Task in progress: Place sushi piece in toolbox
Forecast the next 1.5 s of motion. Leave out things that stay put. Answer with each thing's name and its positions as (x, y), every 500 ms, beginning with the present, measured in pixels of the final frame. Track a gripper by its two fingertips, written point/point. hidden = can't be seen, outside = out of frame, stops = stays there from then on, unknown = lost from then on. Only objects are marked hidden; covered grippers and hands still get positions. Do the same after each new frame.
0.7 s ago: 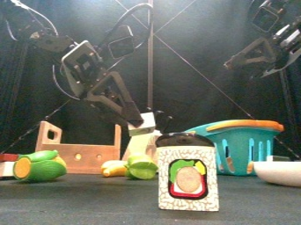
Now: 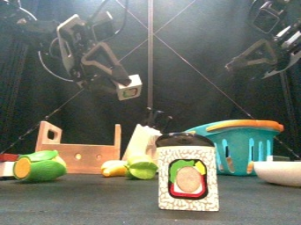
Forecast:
white sushi piece: (129, 87) (110, 100) (104, 127) hidden
left gripper: (128, 84)/(121, 89) (111, 97)/(102, 103) (106, 126)/(96, 128) (106, 140)/(95, 142)
right gripper: (225, 67)/(229, 70) (225, 72)/(229, 77) (225, 77)/(228, 80) (225, 77)/(228, 81)

